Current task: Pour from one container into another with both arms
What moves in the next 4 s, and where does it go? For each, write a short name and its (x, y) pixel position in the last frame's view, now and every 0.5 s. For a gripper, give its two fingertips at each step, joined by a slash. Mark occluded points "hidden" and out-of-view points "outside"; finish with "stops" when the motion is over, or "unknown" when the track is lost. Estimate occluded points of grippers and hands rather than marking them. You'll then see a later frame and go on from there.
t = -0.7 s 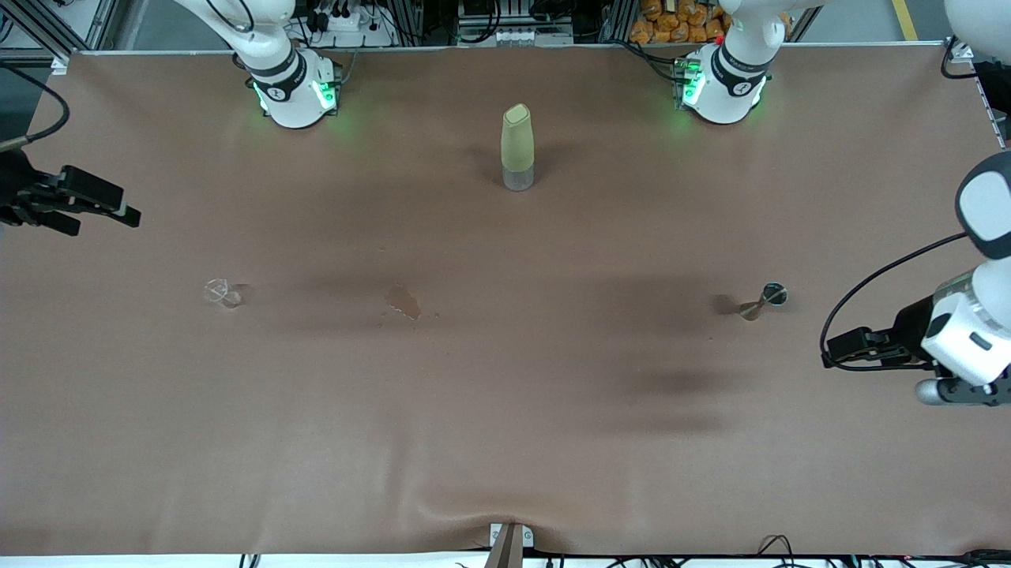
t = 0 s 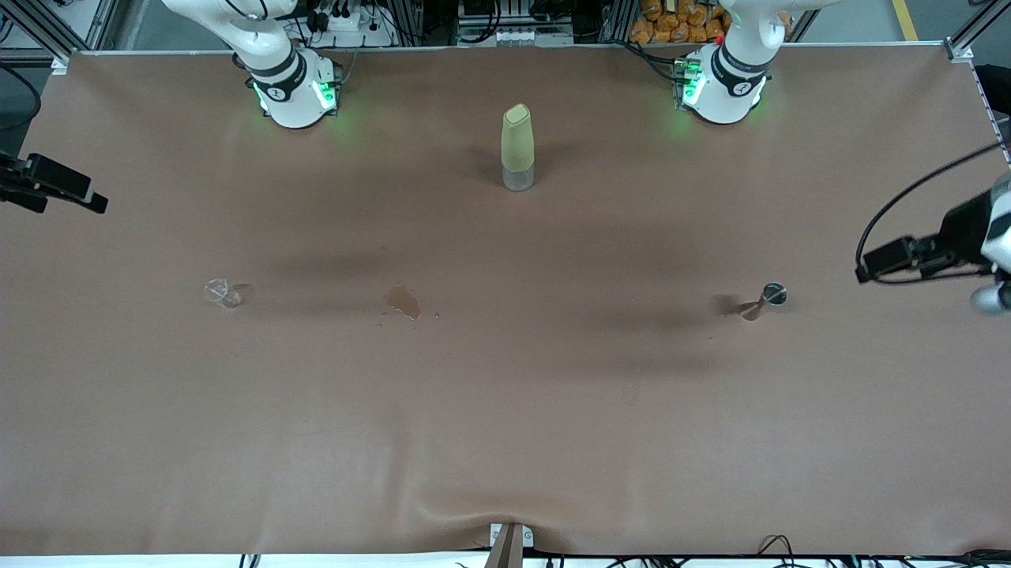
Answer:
robot's left gripper: (861, 277)/(918, 271) (862, 253)/(917, 246) (857, 254)/(911, 249) (864, 253)/(918, 249) (887, 251)/(940, 243) (920, 242)/(970, 230) (936, 241)/(985, 227) (983, 234)/outside (951, 236)/(1002, 221)
robot's right gripper: (48, 207)/(104, 208) (24, 205)/(86, 210) (17, 210)/(81, 215) (16, 214)/(80, 219) (16, 215)/(81, 219) (17, 213)/(81, 218) (12, 213)/(77, 217) outside/(56, 207) outside/(42, 195)

